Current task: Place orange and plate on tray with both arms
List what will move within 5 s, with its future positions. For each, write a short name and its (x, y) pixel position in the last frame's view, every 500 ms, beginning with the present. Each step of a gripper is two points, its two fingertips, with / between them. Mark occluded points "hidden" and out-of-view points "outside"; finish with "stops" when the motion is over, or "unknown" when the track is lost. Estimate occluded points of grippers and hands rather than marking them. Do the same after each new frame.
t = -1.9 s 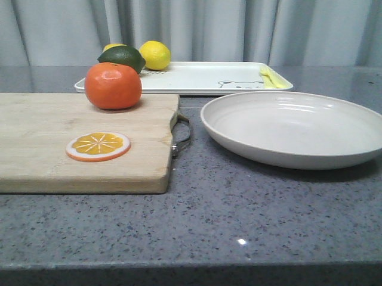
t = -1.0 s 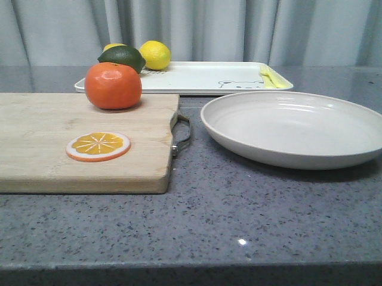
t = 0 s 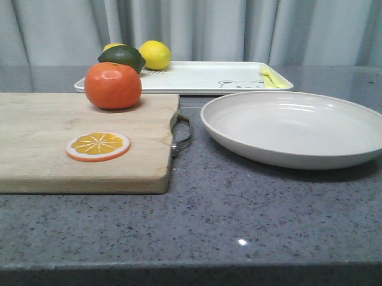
whole orange: (113, 86) (113, 86) (113, 86) (113, 86) (113, 86) (113, 86) (113, 86) (113, 86) (173, 36) (269, 82) (271, 97)
left gripper: outside outside outside outside (143, 39)/(84, 37) (143, 61)/(87, 58) (142, 84)/(91, 79) (139, 87)/(95, 80) (201, 36)/(149, 31) (303, 84)/(248, 75) (309, 98)/(249, 88)

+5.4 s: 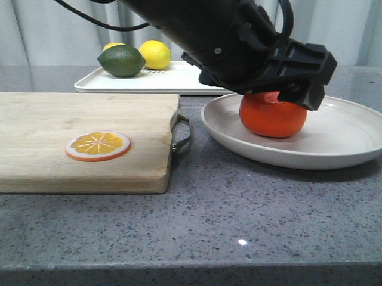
whole orange: (273, 110) (273, 110) (273, 110) (273, 110) (273, 110) (273, 110) (273, 110) (274, 110) (270, 99) (247, 41) (228, 48)
round white plate: (295, 129) (295, 129) (295, 129) (295, 129) (295, 129) (295, 129) (295, 129) (296, 129) (293, 119) (269, 59) (247, 64)
left gripper: (314, 109)/(249, 99) (273, 1)/(208, 4) outside outside outside outside outside outside outside outside outside
right gripper: outside outside outside outside outside outside (351, 121)/(379, 141) (351, 125)/(376, 144) (356, 115)/(366, 129) (332, 58)/(343, 66) (302, 63)/(311, 70)

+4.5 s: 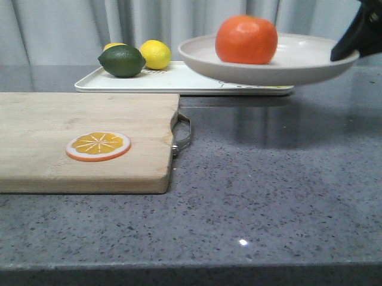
whole orange: (247, 41) (228, 48) (210, 56) (196, 63) stops
round white plate: (269, 59) (247, 64) (225, 68) (207, 72) stops
right gripper: (332, 58)/(343, 66) (302, 63)/(311, 70) (272, 68)/(280, 73) (248, 68)/(256, 73) (245, 49)/(263, 57) (243, 29)/(269, 41) (241, 14)/(275, 29) outside outside outside outside

